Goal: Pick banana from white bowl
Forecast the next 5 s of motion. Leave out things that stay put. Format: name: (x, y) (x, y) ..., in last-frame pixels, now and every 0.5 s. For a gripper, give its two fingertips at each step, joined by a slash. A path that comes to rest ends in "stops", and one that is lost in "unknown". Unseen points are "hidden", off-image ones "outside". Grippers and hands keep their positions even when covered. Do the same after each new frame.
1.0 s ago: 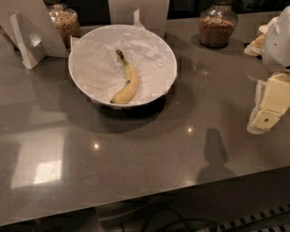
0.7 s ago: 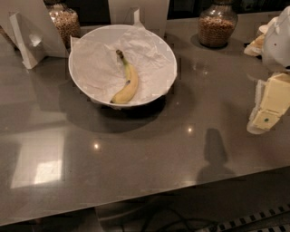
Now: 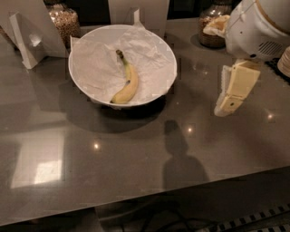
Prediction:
robot gripper: (204, 31)/(219, 114) (173, 25)/(200, 106) (142, 20)/(181, 98) (118, 16)/(167, 88) (106, 14)/(165, 78) (99, 18)/(164, 70) (99, 19)/(164, 67) (102, 25)/(162, 69) (111, 40)/(156, 77) (118, 57)/(149, 84) (120, 66)/(144, 86)

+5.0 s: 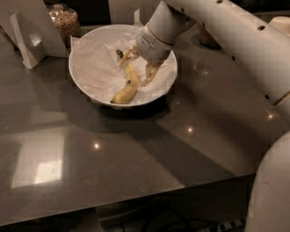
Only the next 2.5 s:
robot gripper: (120, 66)/(144, 86) (117, 73)/(141, 89) (115, 79)/(139, 94) (119, 82)/(138, 94) (123, 82)/(139, 92) (125, 82)/(140, 90)

